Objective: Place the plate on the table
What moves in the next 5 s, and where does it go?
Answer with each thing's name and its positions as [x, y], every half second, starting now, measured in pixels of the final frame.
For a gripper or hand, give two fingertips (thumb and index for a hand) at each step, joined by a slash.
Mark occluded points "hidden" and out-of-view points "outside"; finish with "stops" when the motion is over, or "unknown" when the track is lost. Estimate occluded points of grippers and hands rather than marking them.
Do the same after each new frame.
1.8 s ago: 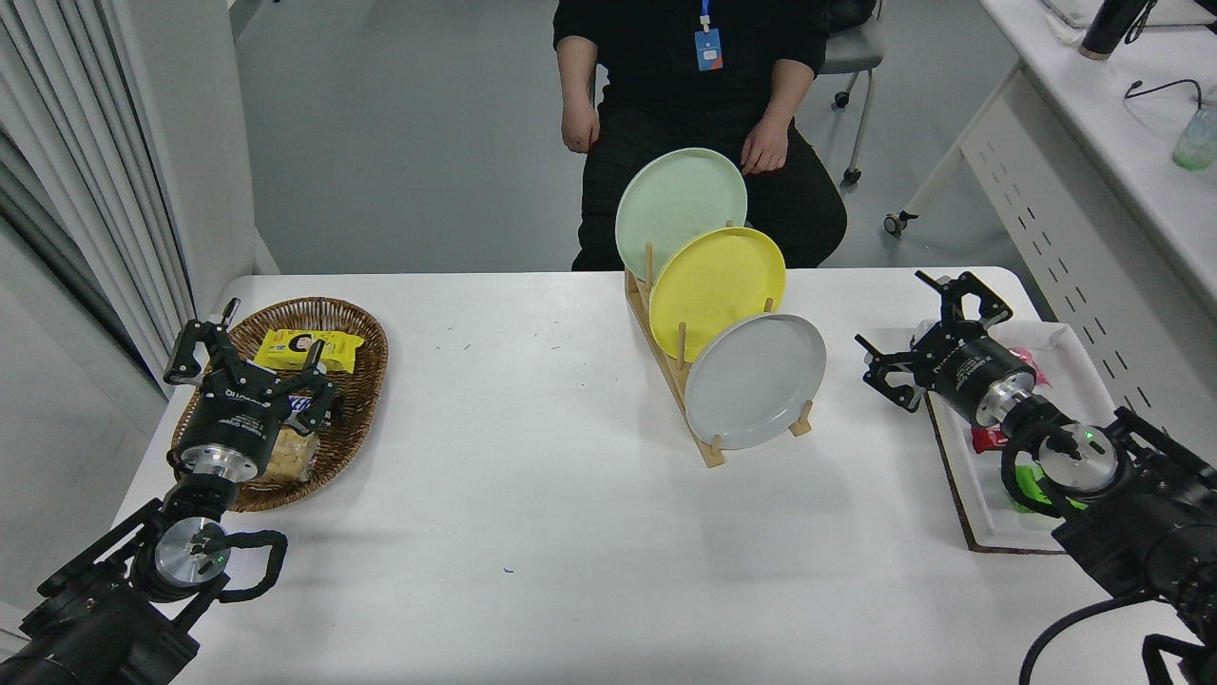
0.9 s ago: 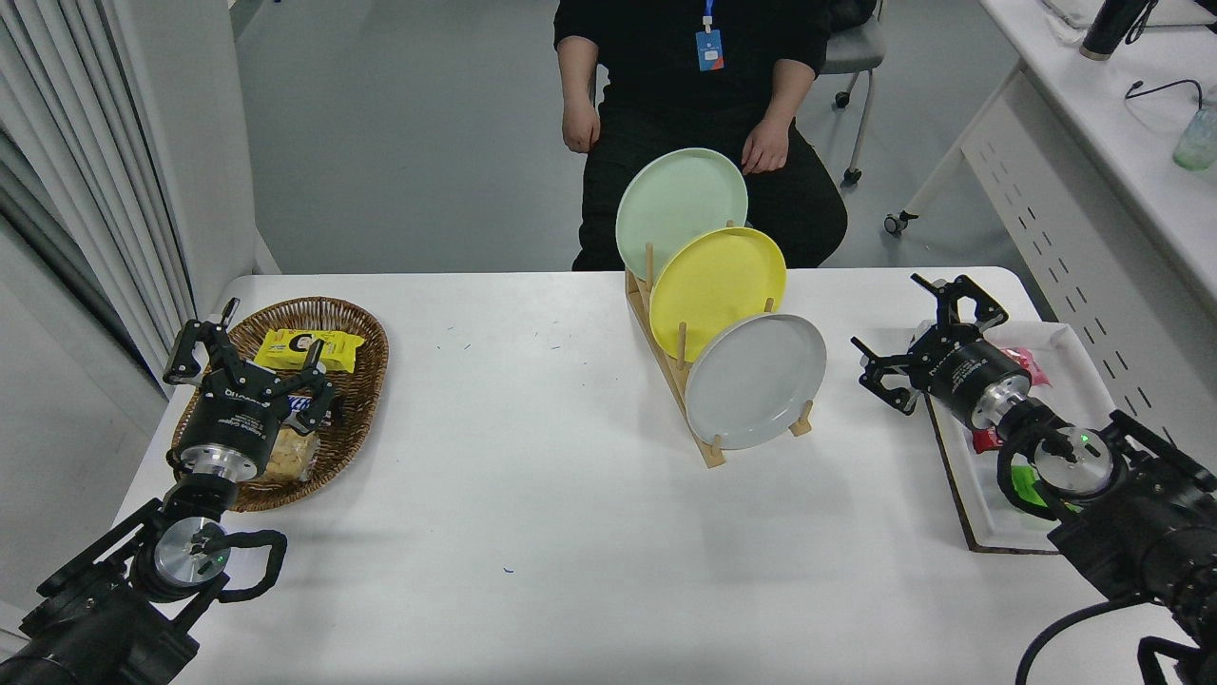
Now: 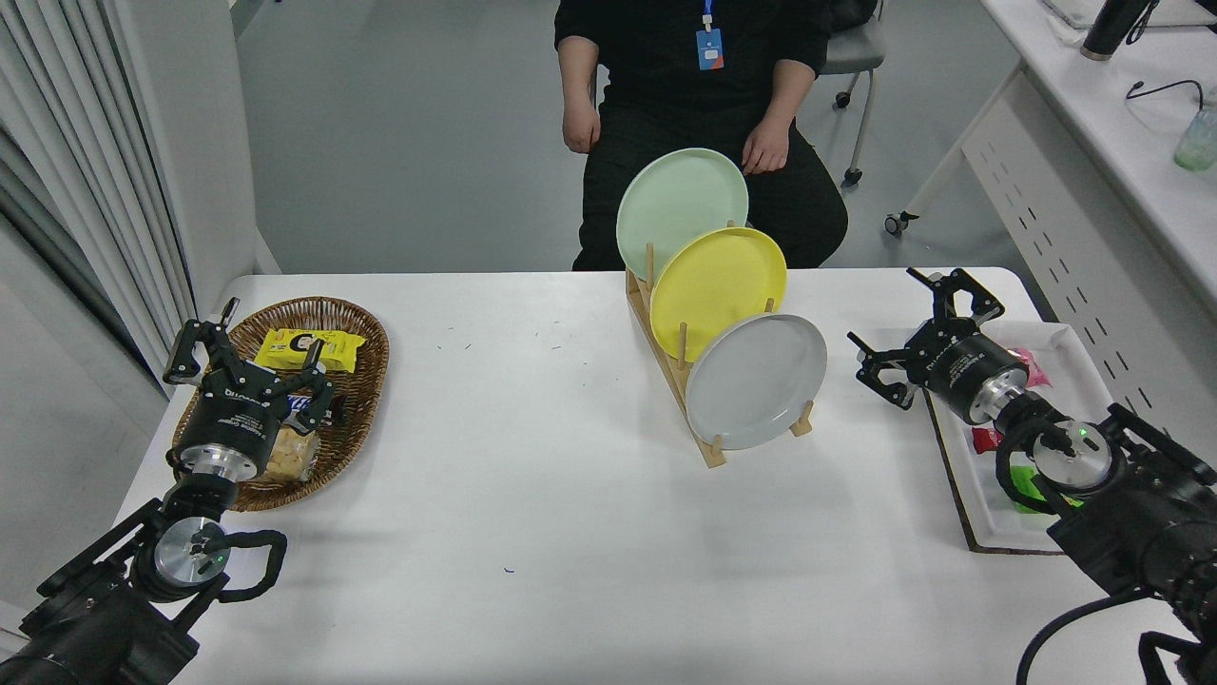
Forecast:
robot's right gripper: [915, 276]/[860, 333] [895, 283]/[842, 341] [872, 294]/[822, 354] [845, 293]/[796, 352] [813, 294]/[767, 355] [814, 288]/[773, 353] [817, 269]/[781, 334] [814, 280]/[785, 340] [807, 288]/[783, 339] [803, 287]/[782, 331] [798, 286]/[782, 323]

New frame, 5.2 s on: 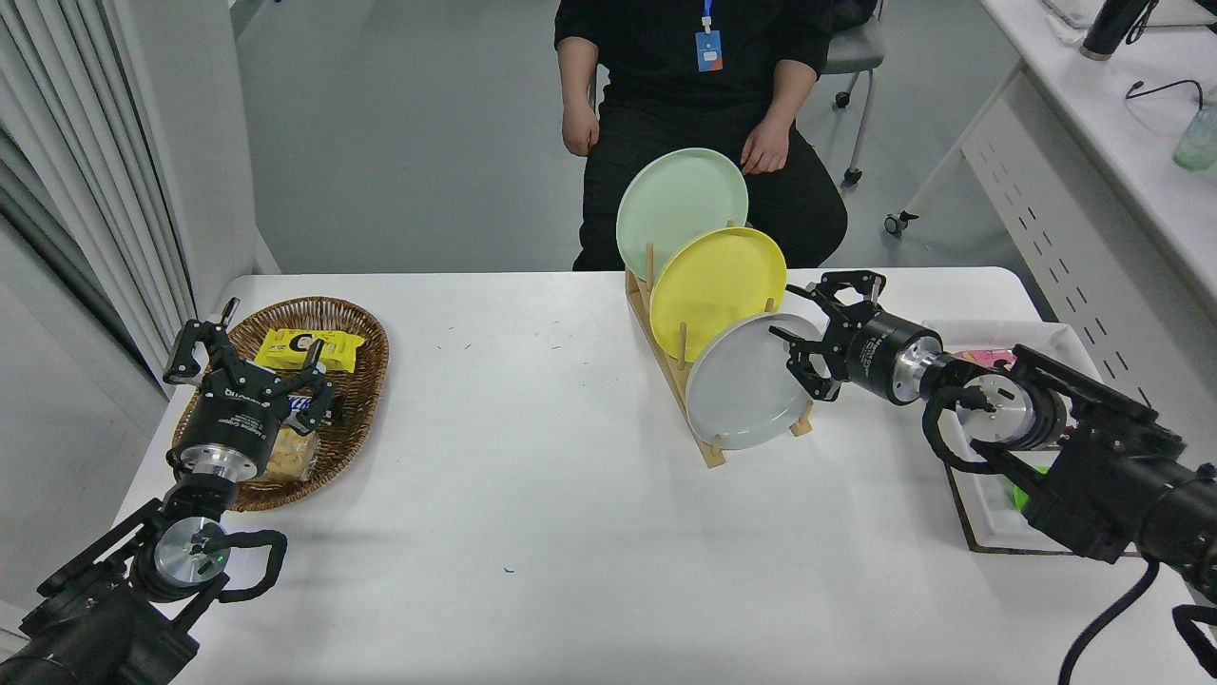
grey plate: [755, 381] [755, 381] [755, 381] [755, 381] [755, 381] [755, 381] [753, 379] [747, 373] [741, 364] [738, 359] [737, 355]
robot's right gripper: [797, 288]/[782, 320] [793, 289]/[780, 319] [783, 295]/[772, 320] [783, 297]/[774, 318] [782, 299]/[775, 316] [779, 301]/[774, 314] [782, 301]/[778, 310] [784, 299]/[782, 303] [786, 296]/[786, 296] stops

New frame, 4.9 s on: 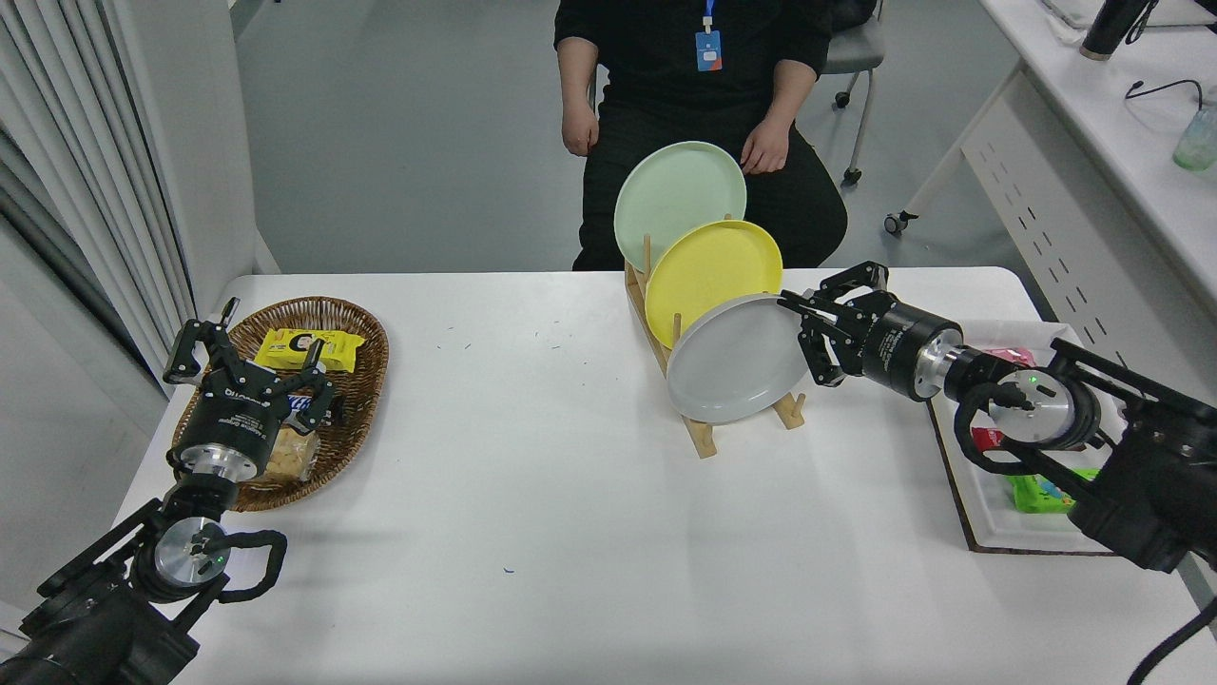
grey plate: [738, 358] [732, 343] [715, 337] [679, 361] [644, 392] [624, 411] [611, 420] [607, 421] [597, 440] [592, 468] [590, 503]
robot's right gripper: [792, 293]/[792, 293] [792, 278]/[792, 278] [776, 265]/[776, 265] [740, 293]/[740, 293] [705, 321]/[705, 321] [674, 339]/[674, 339] [676, 357]/[676, 357] [668, 354]/[668, 354] [656, 361]/[656, 361] [663, 409]/[663, 409] [662, 455]/[662, 455]

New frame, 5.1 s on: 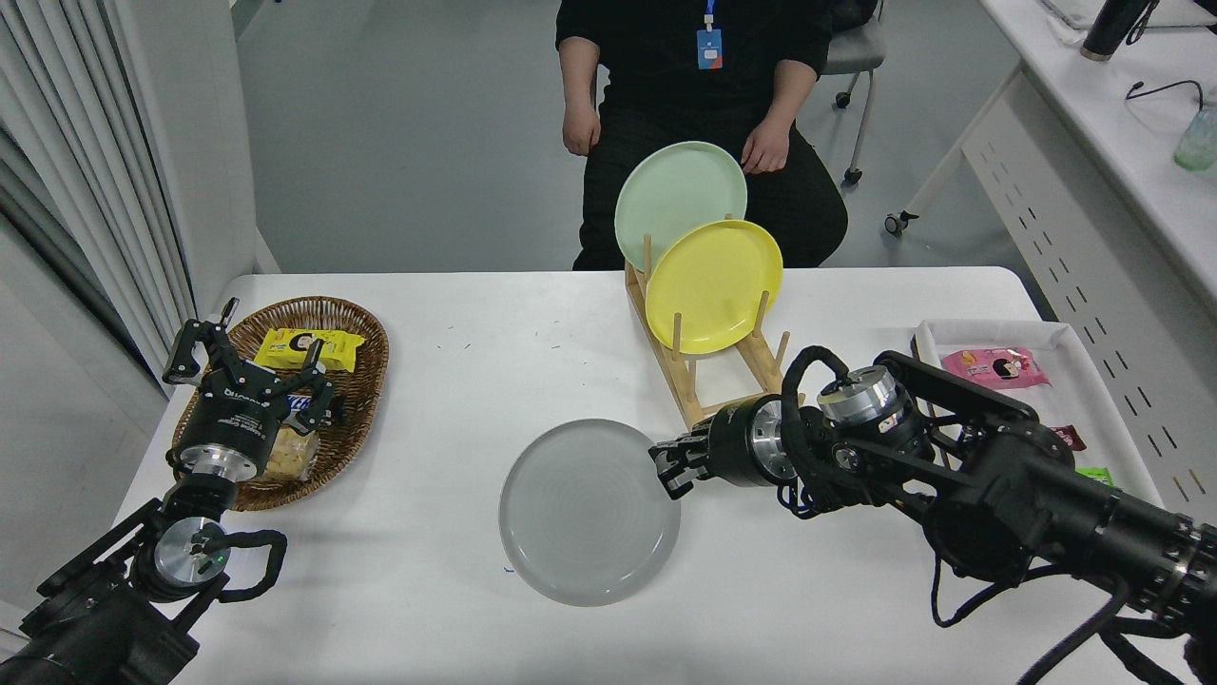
grey plate: [590, 512] [590, 499] [573, 515] [556, 541] [553, 567] [561, 572] [572, 579] [580, 589] [567, 595] stops
human hand on the left: [597, 141]/[586, 154] [597, 141]/[586, 154] [597, 141]/[586, 154] [597, 141]/[586, 154] [597, 141]/[586, 154] [597, 141]/[586, 154] [597, 141]/[586, 154] [597, 141]/[586, 154] [597, 141]/[586, 154] [597, 143]/[586, 156] [642, 158]/[623, 182]
robot's right gripper: [663, 459]/[663, 459] [672, 470]/[672, 470] [657, 491]/[657, 491] [642, 522]/[642, 522] [641, 552]/[641, 552] [648, 563]/[648, 563] [656, 566]/[656, 566] [664, 578]/[664, 578] [694, 571]/[632, 587] [690, 545]/[628, 558] [668, 475]/[605, 489]

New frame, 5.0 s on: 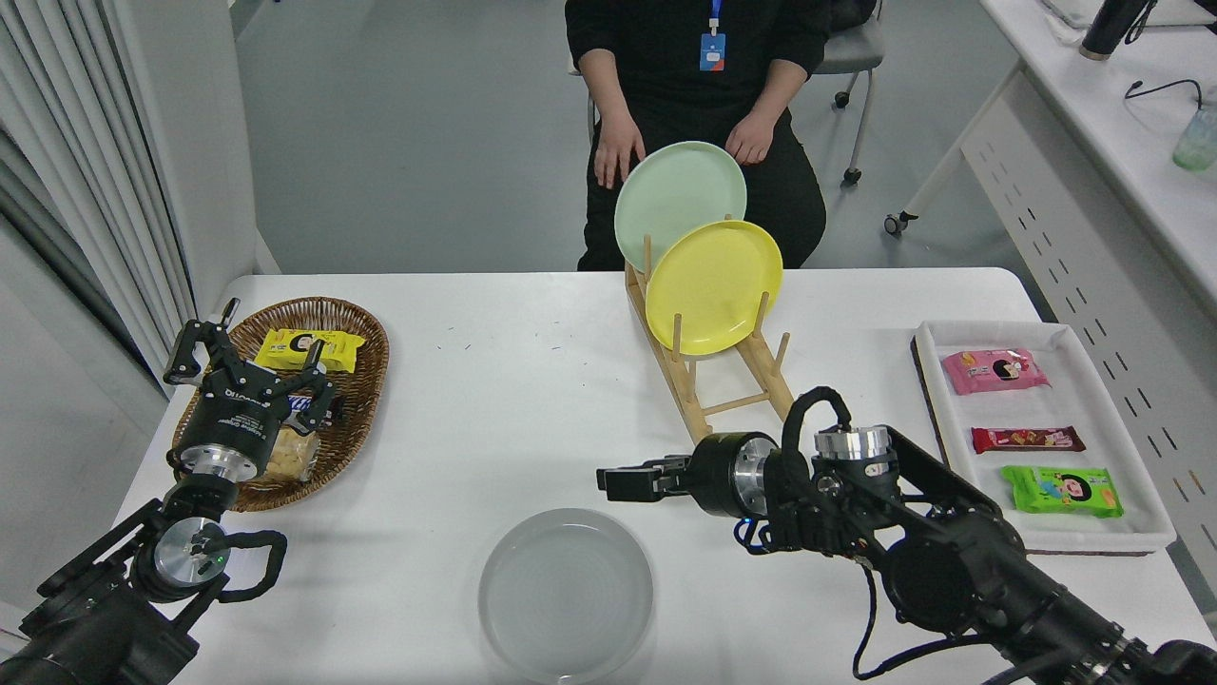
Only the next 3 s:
human hand on the left: [643, 158]/[624, 183] [635, 231]/[616, 256] [628, 254]/[620, 268] outside outside outside outside
human hand on the right: [726, 150]/[732, 164] [749, 201]/[766, 226] [764, 246]/[779, 264] [738, 221]/[739, 238] [738, 225]/[734, 240] outside outside
robot's right gripper: [668, 475]/[605, 489] [662, 338]/[595, 370] [724, 216]/[662, 279] [804, 193]/[752, 265] [906, 212]/[854, 277] [964, 241]/[905, 298] [915, 281]/[860, 336]

